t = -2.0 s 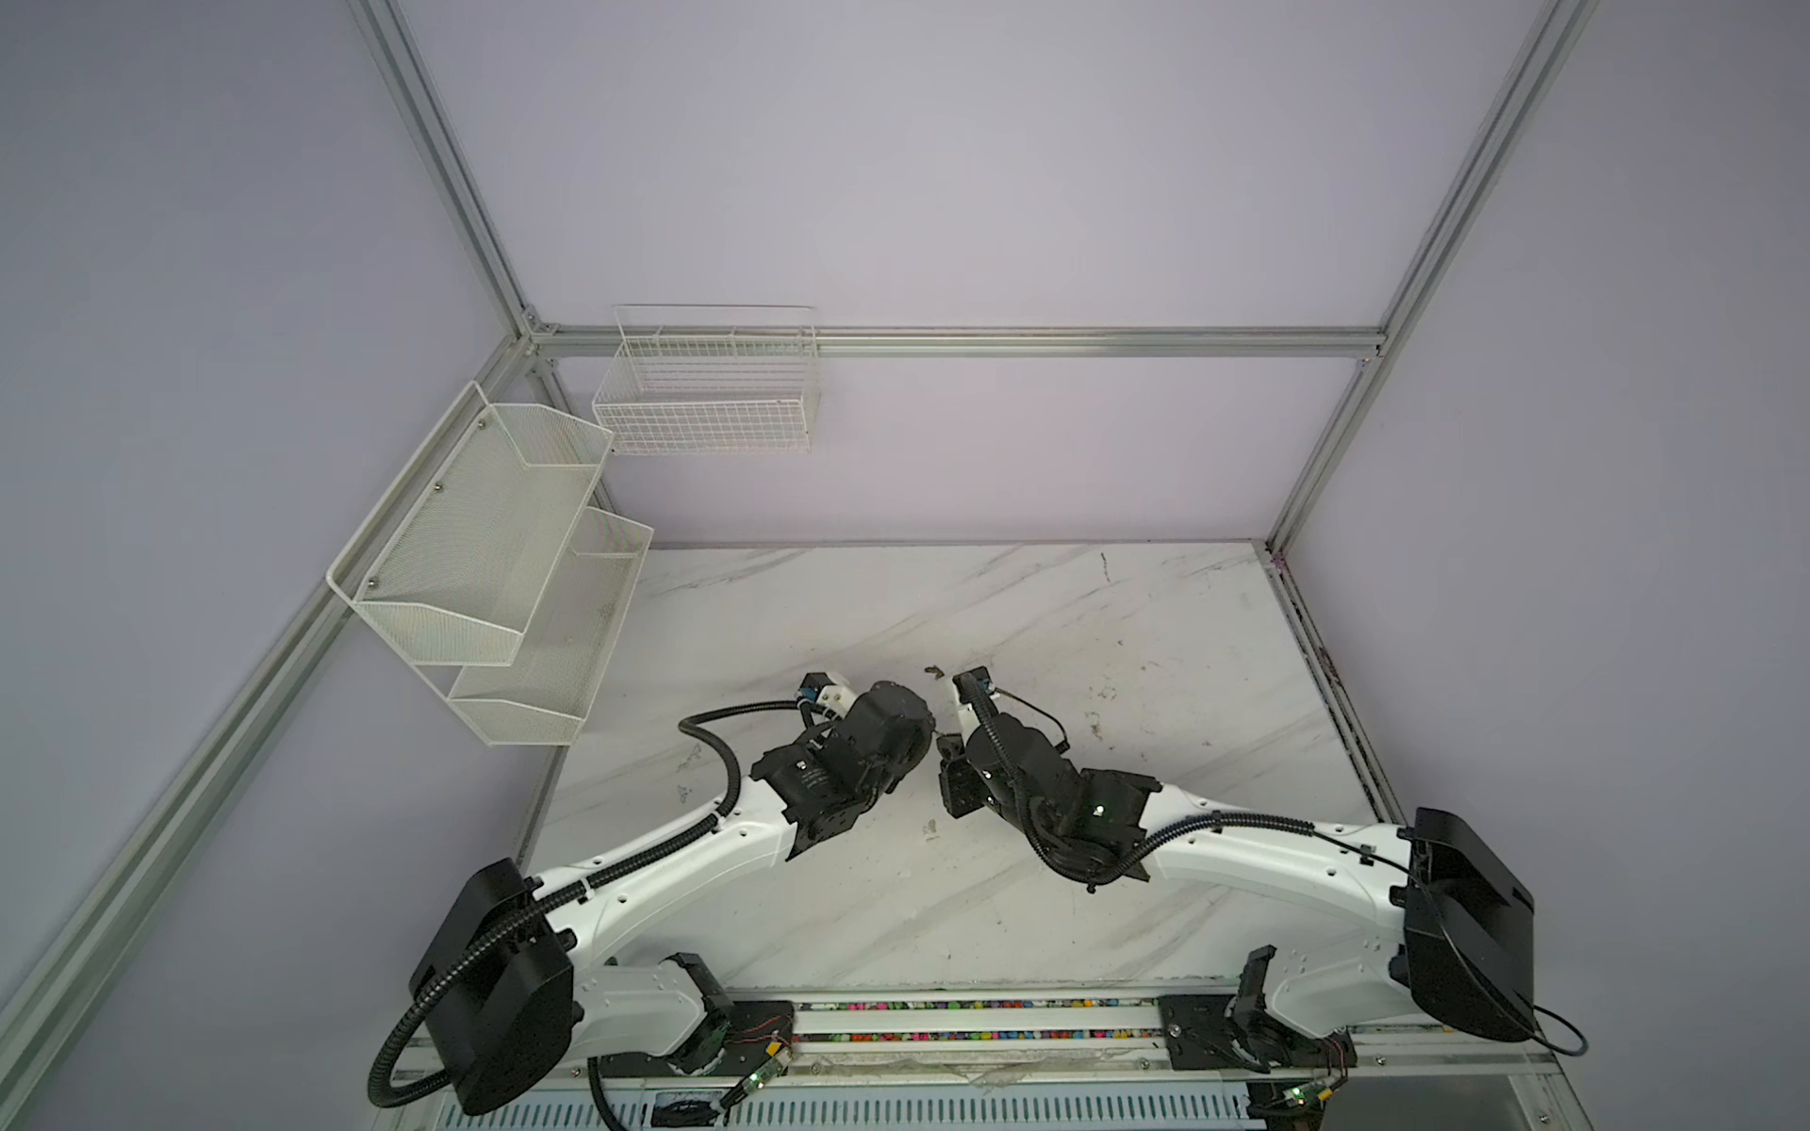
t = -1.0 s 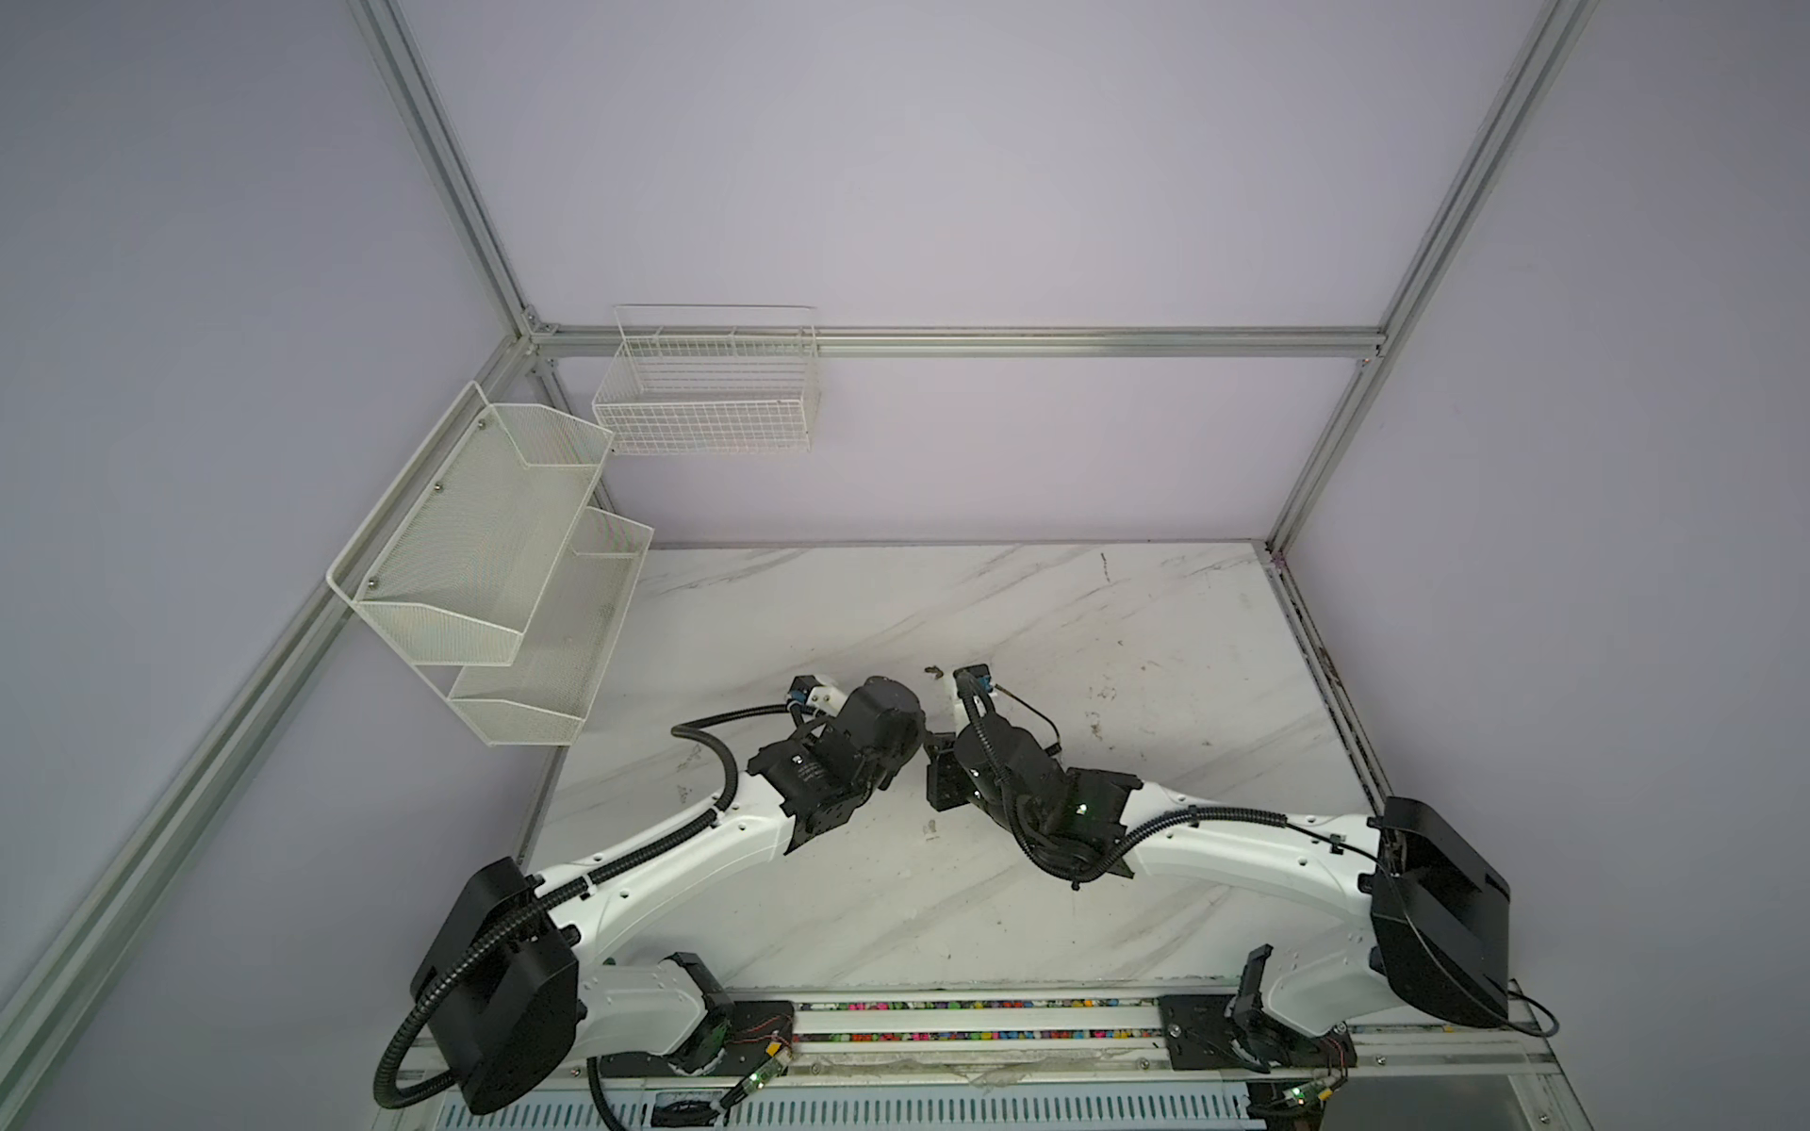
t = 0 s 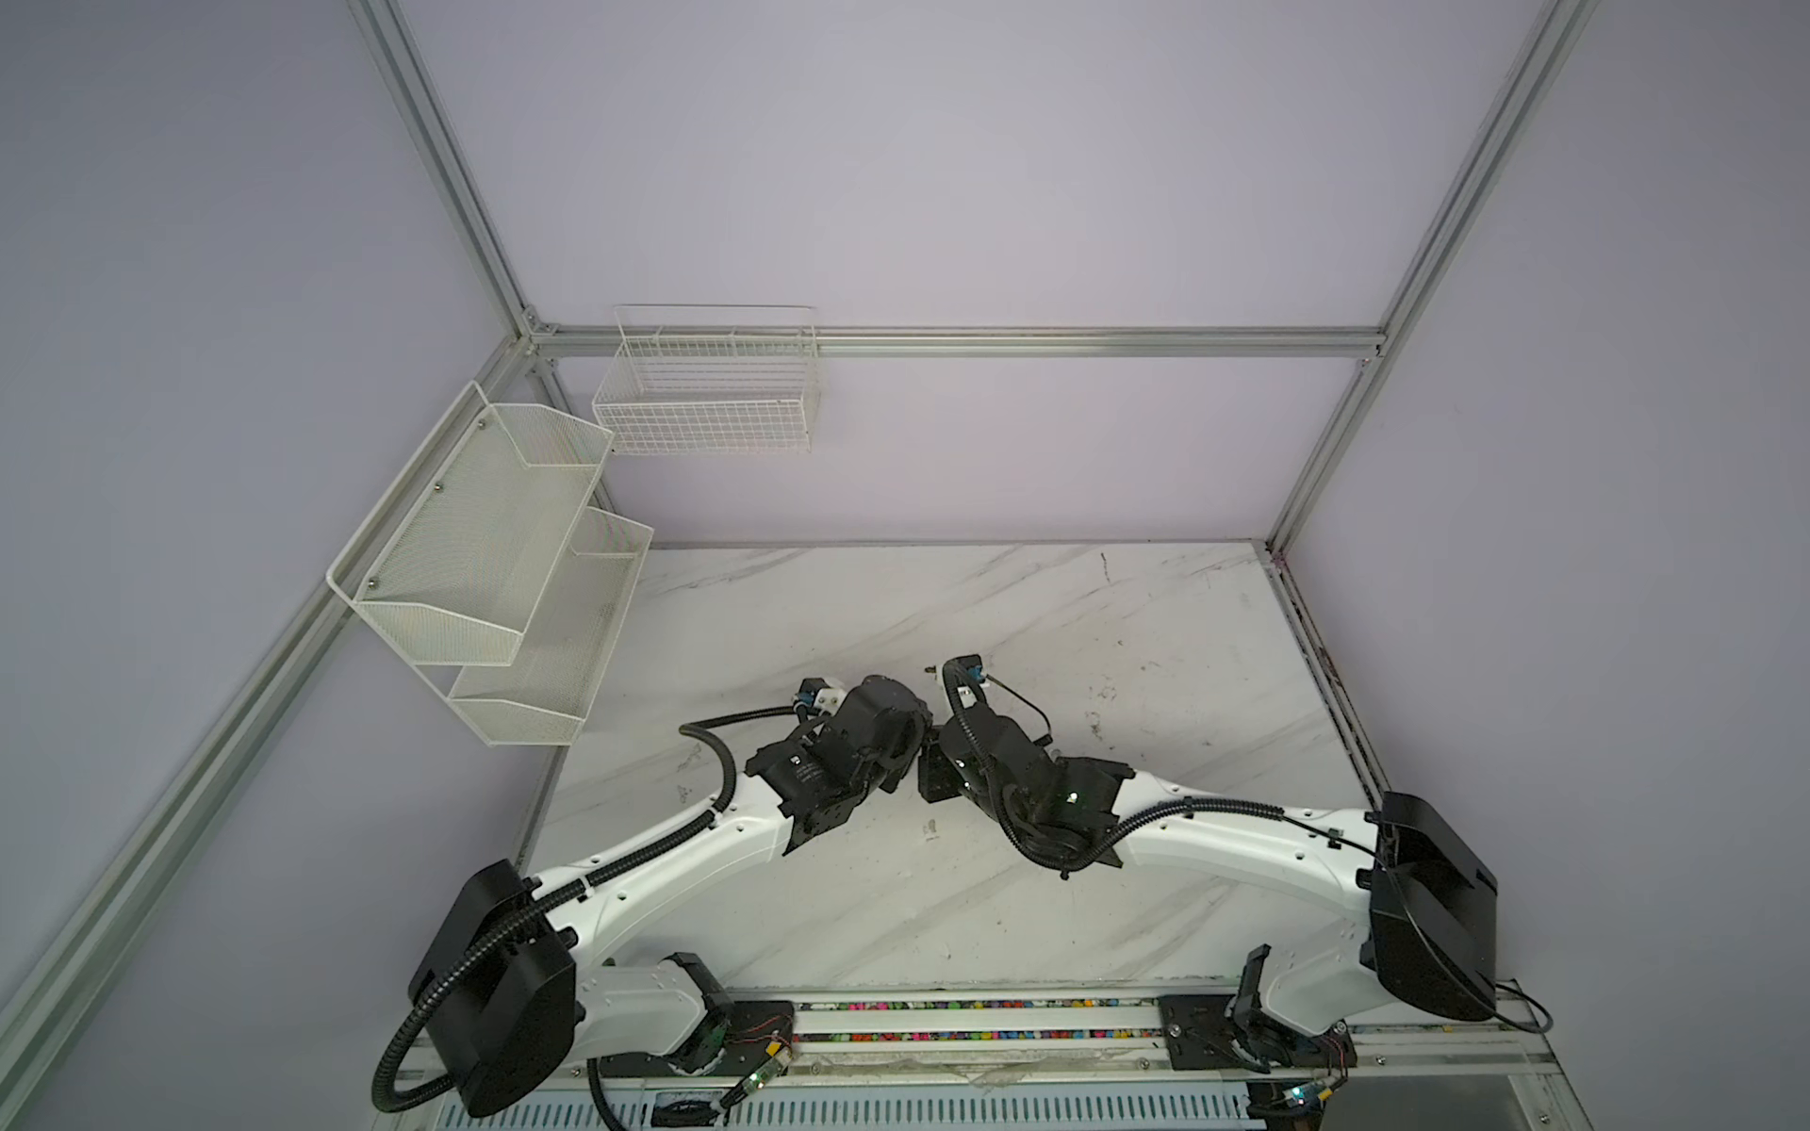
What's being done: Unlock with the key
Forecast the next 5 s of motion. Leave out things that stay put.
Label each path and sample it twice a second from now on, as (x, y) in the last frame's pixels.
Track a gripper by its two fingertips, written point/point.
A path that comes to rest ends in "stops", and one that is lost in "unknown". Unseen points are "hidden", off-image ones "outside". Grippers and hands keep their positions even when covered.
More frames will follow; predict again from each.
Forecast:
robot's left gripper: (915, 725)/(924, 707) (896, 722)/(905, 704) (888, 722)/(897, 703) (892, 721)/(901, 702) (904, 723)/(913, 705) (906, 715)/(914, 696) (900, 711)/(906, 691) (898, 713)/(904, 694) (874, 735)/(888, 721) (901, 732)/(921, 732) (918, 752)/(937, 764)
robot's right gripper: (920, 734)/(924, 733) (924, 746)/(928, 745) (917, 742)/(921, 741) (918, 734)/(923, 733) (920, 726)/(925, 725) (914, 715)/(918, 714) (909, 712)/(911, 713) (916, 714)/(920, 716) (966, 697)/(1003, 700) (991, 693)/(1050, 692) (961, 709)/(1025, 707)

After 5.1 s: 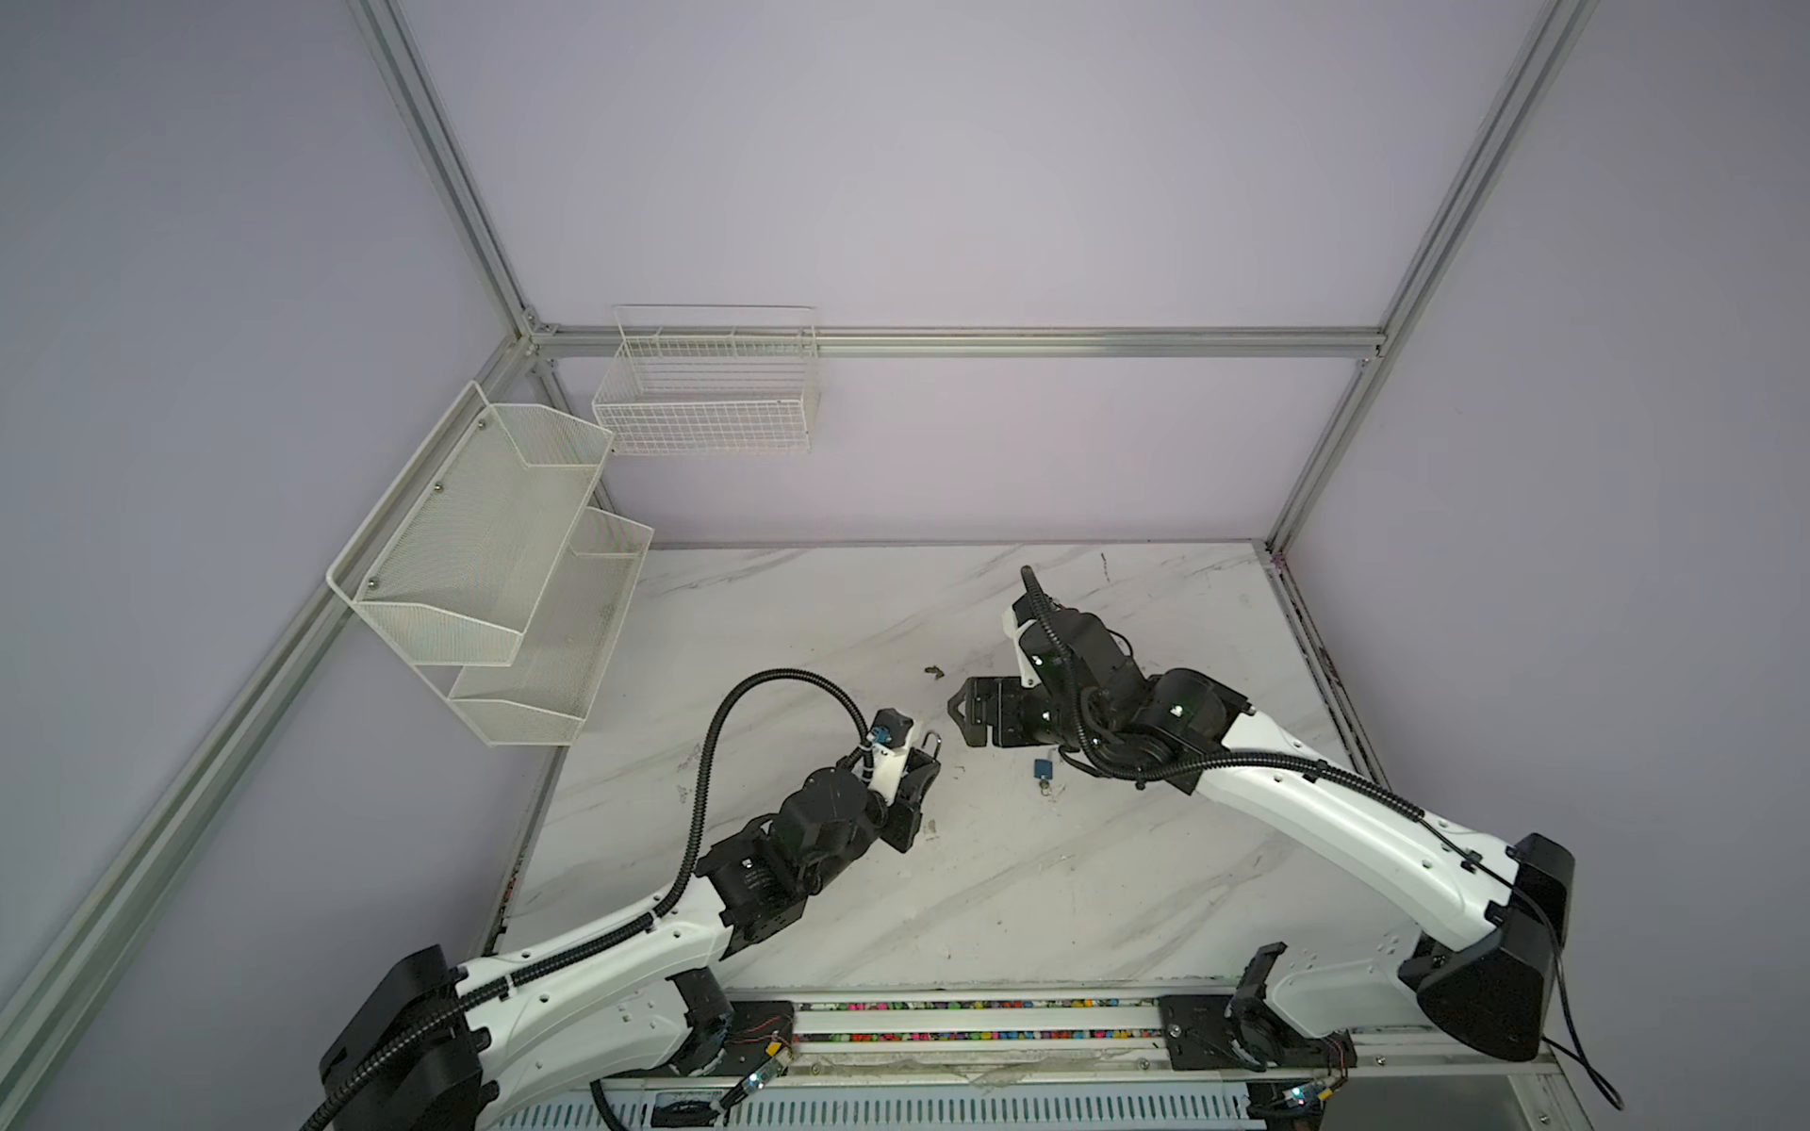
black padlock: (931, 749) (936, 744) (939, 744) (941, 744) hidden hidden hidden (967, 761) (967, 761) (967, 761) hidden
robot's left gripper: (918, 753)/(937, 765) (923, 742)/(942, 755) (922, 745)/(941, 758) (922, 740)/(941, 753) (931, 758)/(951, 767) (962, 761)/(982, 760) (956, 759)/(975, 754) (950, 766)/(985, 755) (907, 708)/(964, 688) (764, 705)/(843, 686) (696, 738)/(773, 703)
robot's right gripper: (951, 708)/(1015, 704) (932, 713)/(997, 703) (942, 713)/(1006, 702) (956, 729)/(1017, 716) (1023, 684)/(1094, 682) (1077, 669)/(1138, 688) (1079, 665)/(1137, 691) (1076, 663)/(1133, 690) (1032, 649)/(1094, 667) (893, 746)/(963, 744) (834, 779)/(890, 779)

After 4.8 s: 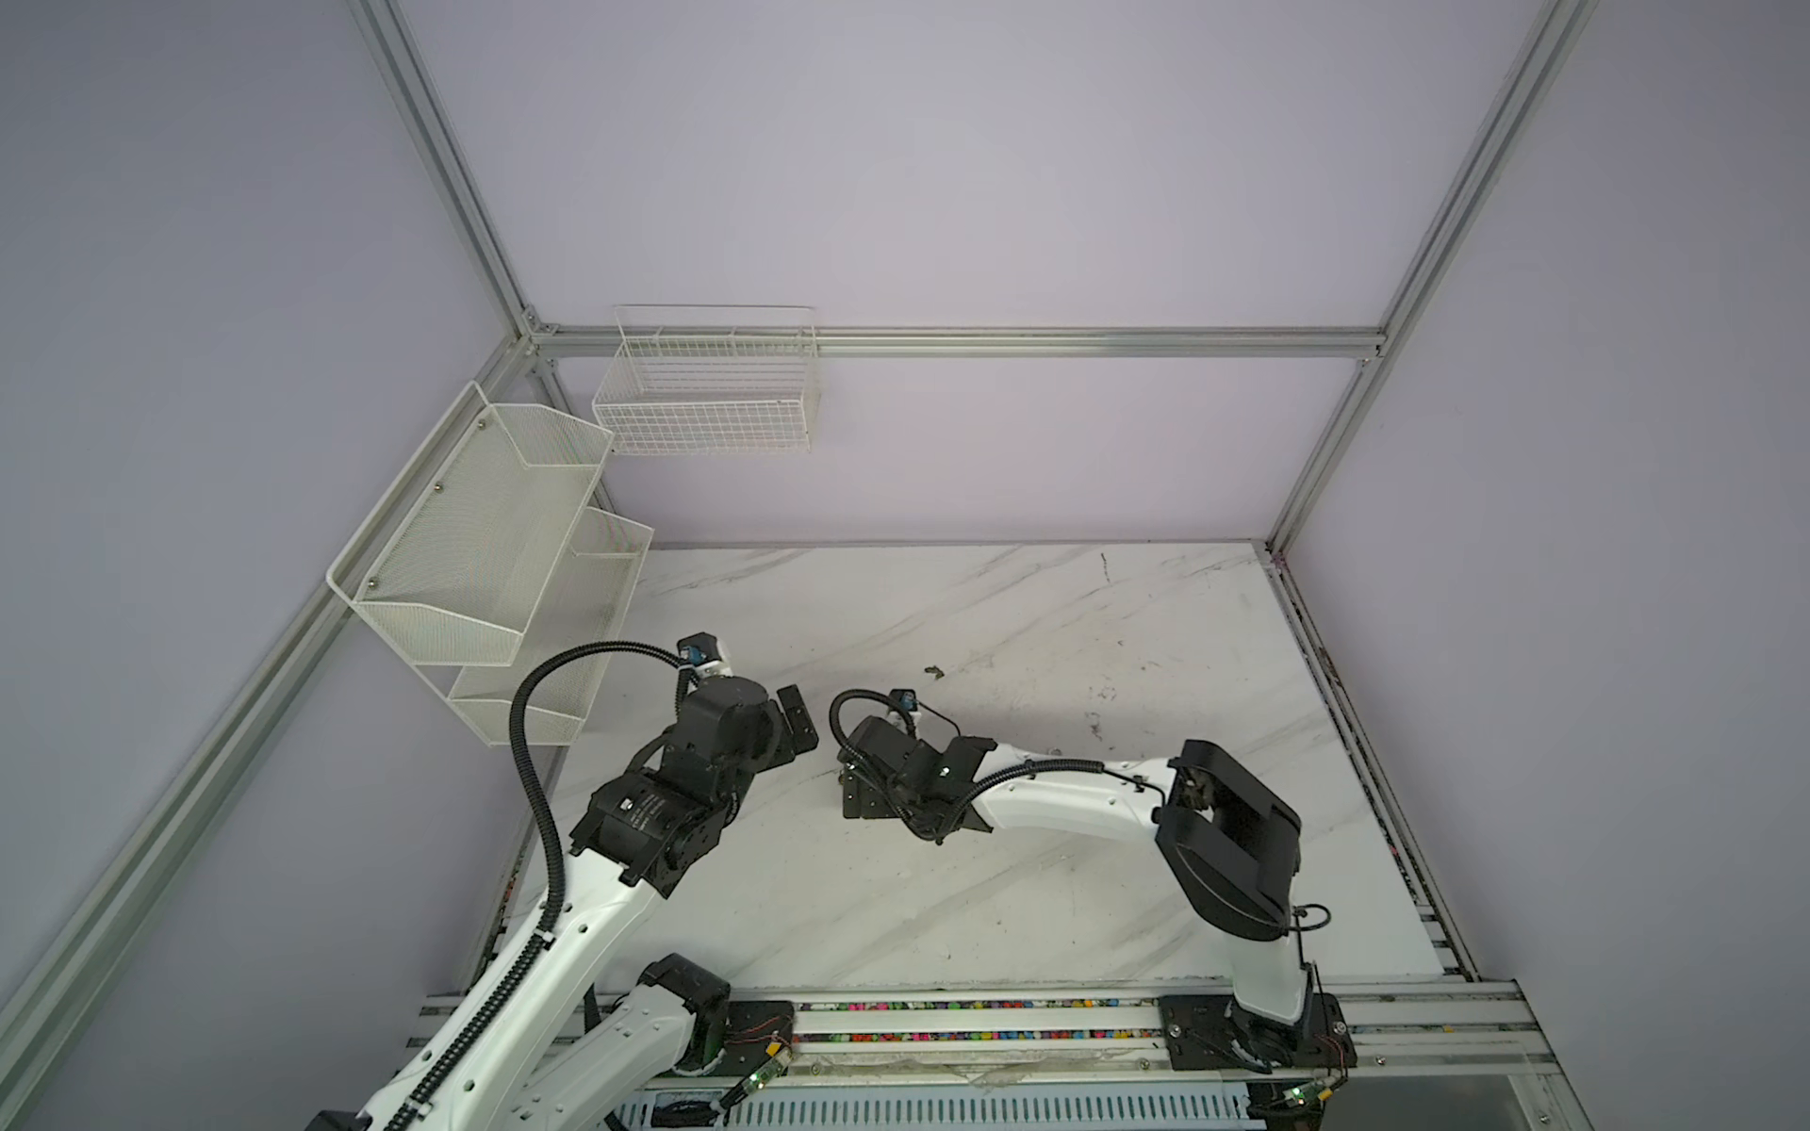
silver key: (849, 775) hidden hidden hidden hidden hidden hidden (942, 645) stops
robot's left gripper: (721, 722)/(800, 697) (685, 743)/(757, 704) (685, 753)/(753, 708) (688, 755)/(754, 709) (693, 756)/(757, 707) (699, 759)/(760, 709) (718, 758)/(773, 707) (763, 700)/(802, 662) (844, 668)/(887, 666) (915, 652)/(952, 678) (940, 645)/(963, 665)
robot's right gripper: (851, 783)/(915, 781) (819, 769)/(861, 766) (818, 771)/(846, 764) (825, 776)/(845, 769) (837, 776)/(848, 771) (843, 775)/(846, 773) (868, 727)/(871, 726) (913, 648)/(916, 648) (952, 631)/(954, 631) stops

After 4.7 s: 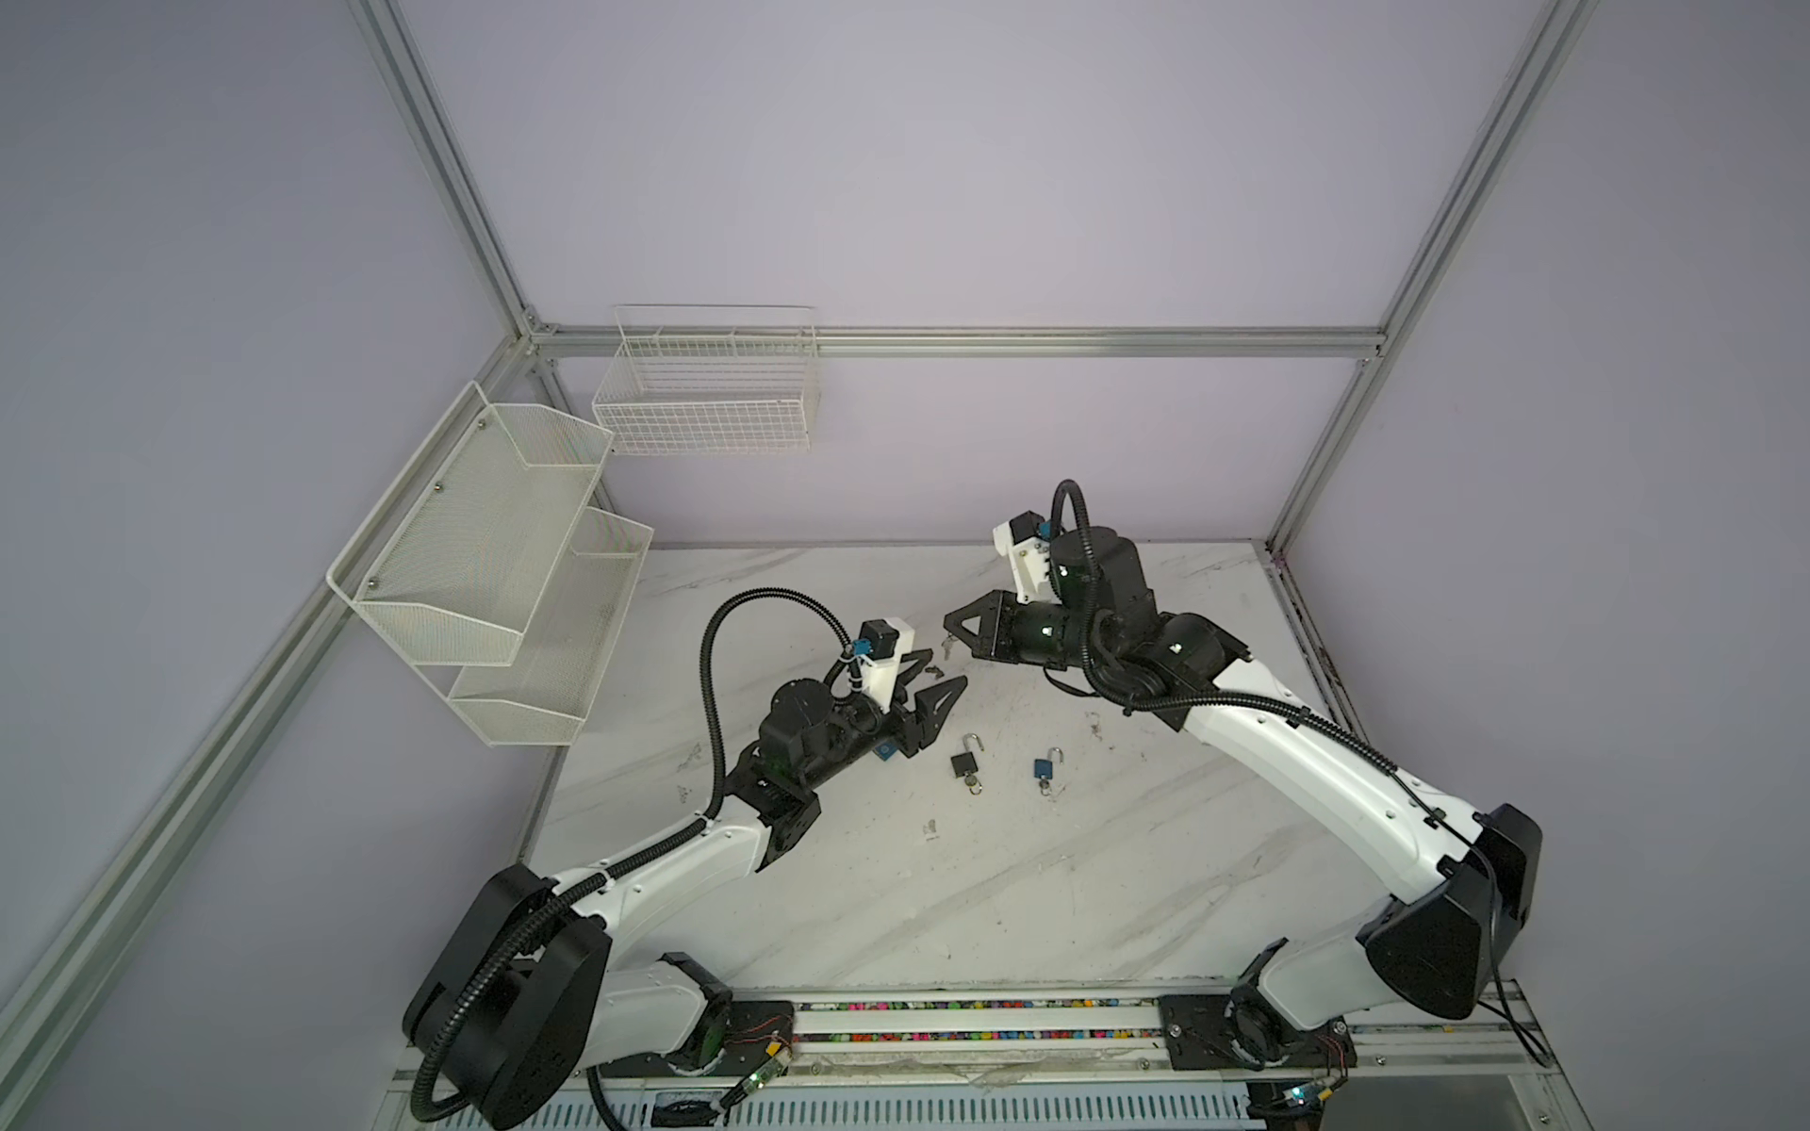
silver key: (947, 645) (951, 643) (954, 647) (955, 659) (956, 671) (956, 677) (956, 677) (953, 670) (960, 631) (950, 599) (935, 591)
robot's left gripper: (933, 655)/(965, 681) (943, 643)/(960, 658) (955, 649)/(958, 652) (960, 660)/(962, 662) (958, 679)/(959, 681) (958, 689)/(959, 691) (961, 687)/(962, 689) (963, 685)/(964, 687) (897, 621)/(925, 645) (901, 606)/(921, 606) (917, 593)/(925, 592)
robot's right gripper: (946, 621)/(948, 622) (948, 620)/(950, 620) (948, 620)/(950, 620) (953, 607)/(971, 611) (943, 650)/(966, 641) (943, 673)/(951, 664) (948, 671)/(952, 665) (951, 665)/(953, 663) (969, 604)/(972, 603) (947, 582)/(949, 582) (940, 575)/(942, 576)

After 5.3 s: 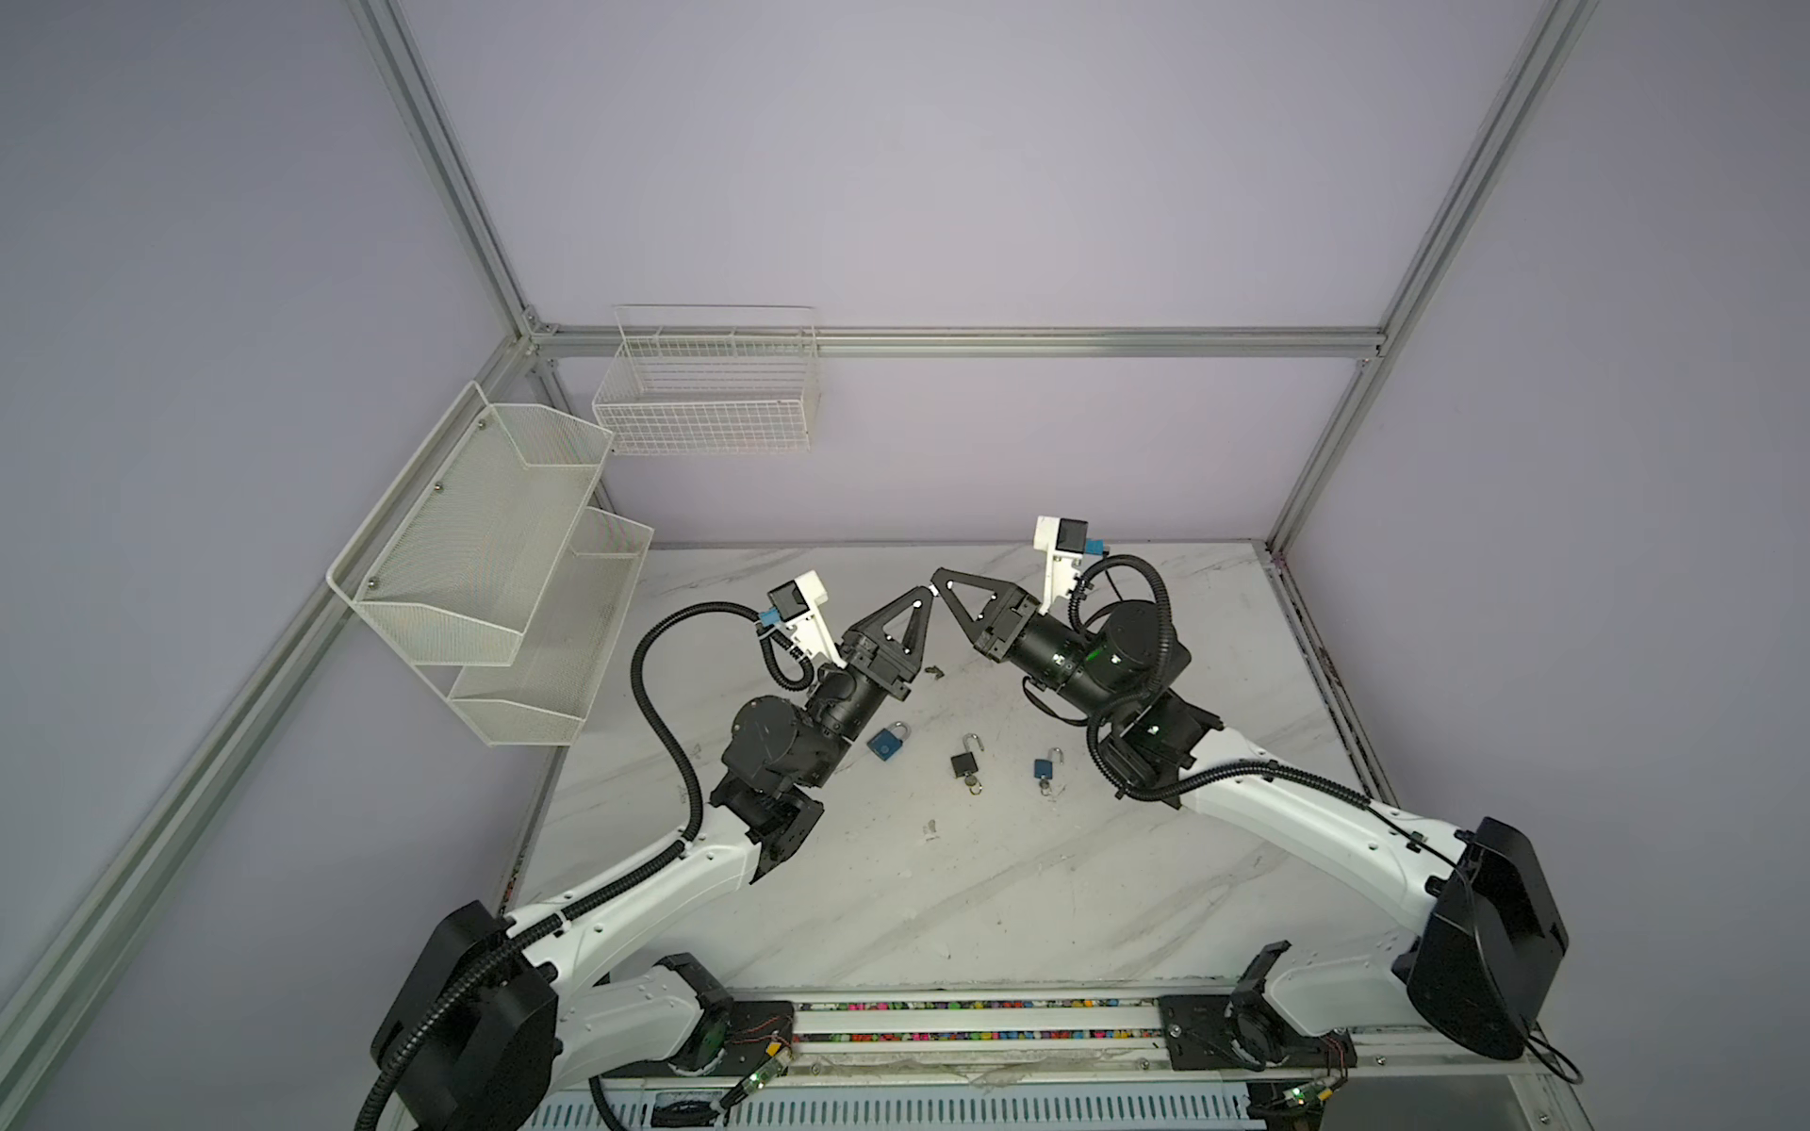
silver key: (931, 588) (931, 588) (933, 589) (937, 591) (939, 595) (938, 614) (936, 645) (945, 667) stops
robot's left gripper: (924, 592)/(930, 592) (928, 593)/(931, 593) (928, 593)/(931, 593) (928, 592)/(931, 593) (934, 594)/(935, 594) (927, 612)/(929, 612) (927, 639)/(929, 640) (933, 658)/(935, 660) stops
robot's right gripper: (935, 577)/(936, 578) (934, 579)/(936, 580) (936, 580)/(938, 580) (946, 576)/(947, 577) (945, 578)/(947, 579) (967, 580)/(980, 583) (976, 654)/(992, 636) (972, 683)/(982, 659) (963, 692)/(967, 670) (952, 695)/(953, 677) (953, 692)/(953, 677)

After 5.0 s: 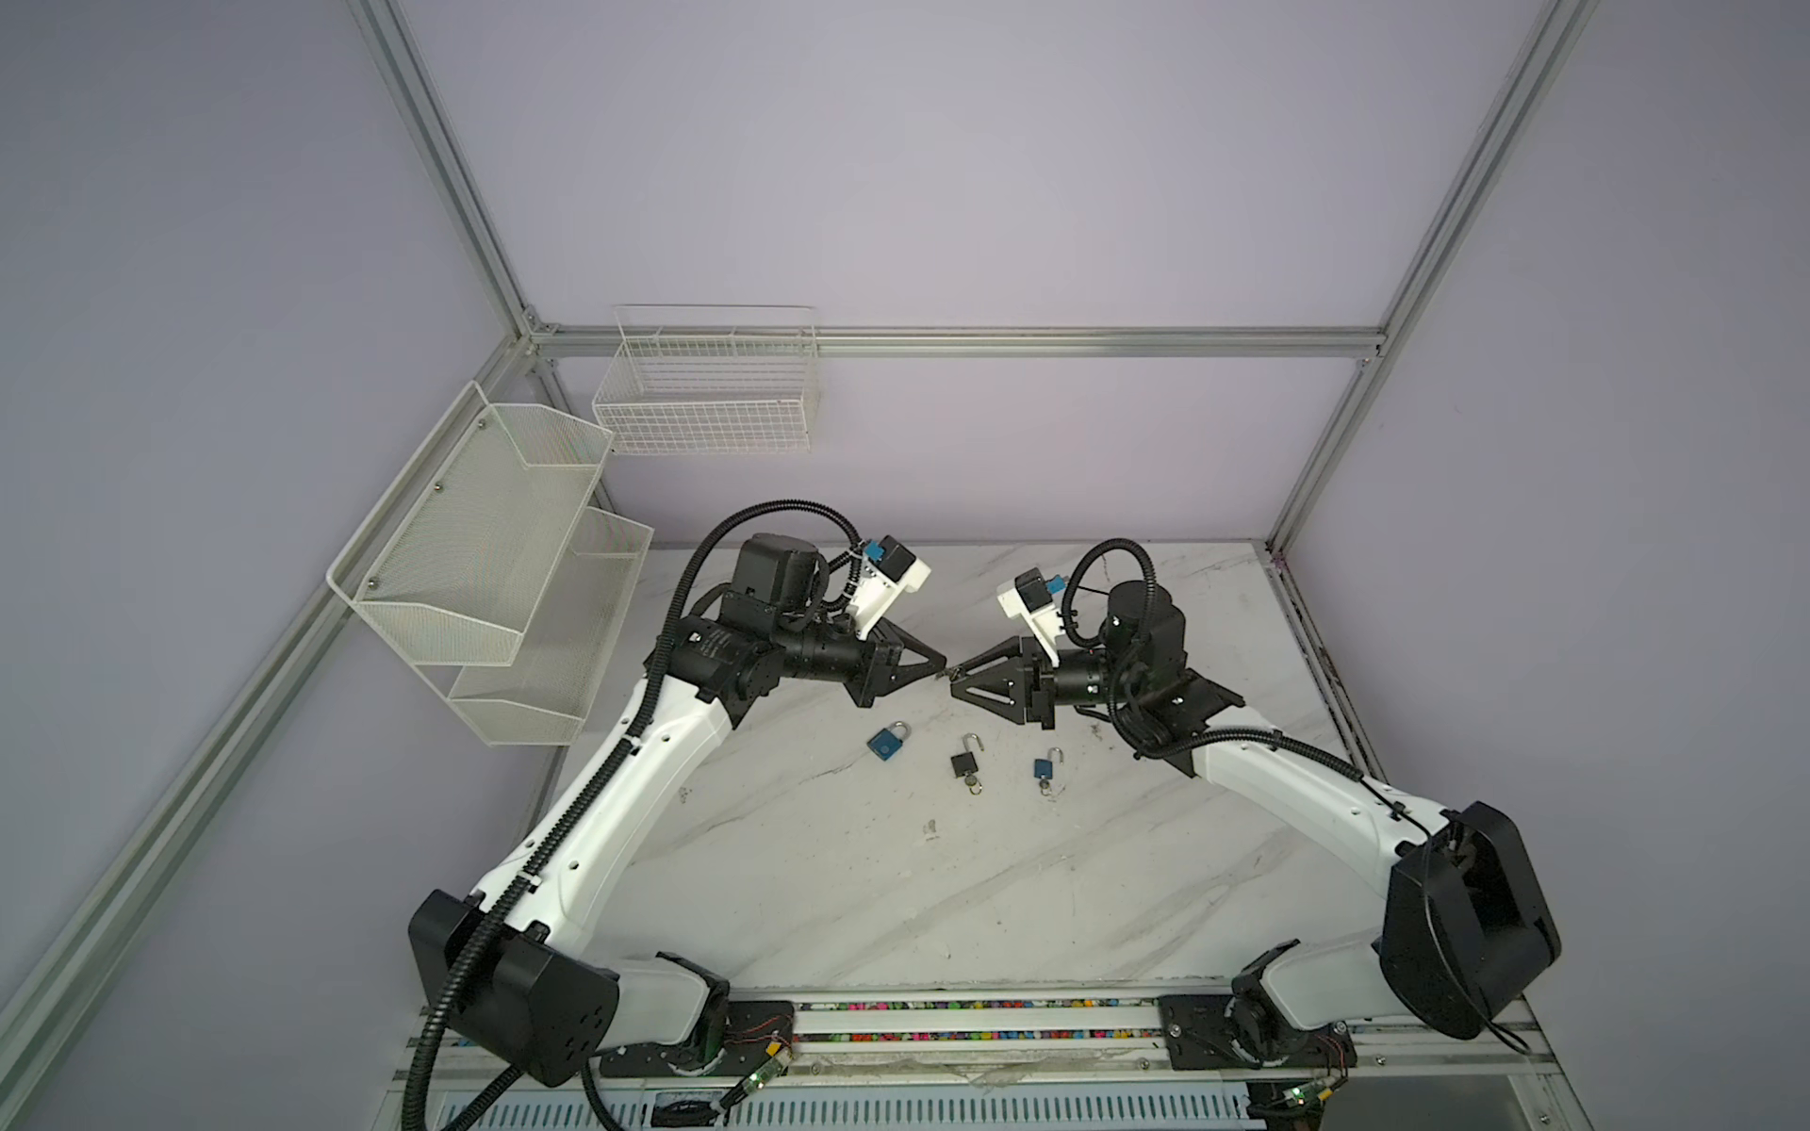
silver key: (950, 673) (947, 673) (947, 673) (959, 673) (971, 673) (970, 707) (964, 719) (965, 722) (970, 718) stops
robot's left gripper: (943, 661)/(944, 662) (944, 662)/(945, 663) (944, 663)/(945, 665) (943, 661)/(945, 663) (913, 639)/(939, 658) (868, 682)/(906, 677) (865, 744)/(904, 739) (872, 739)/(913, 737) (889, 744)/(925, 745) stops
robot's right gripper: (953, 692)/(953, 677) (952, 686)/(953, 674) (952, 685)/(952, 678) (954, 683)/(954, 679) (971, 675)/(973, 673) (979, 719)/(981, 719) (972, 733)/(975, 734) (970, 729)/(972, 729) (973, 723)/(976, 723) stops

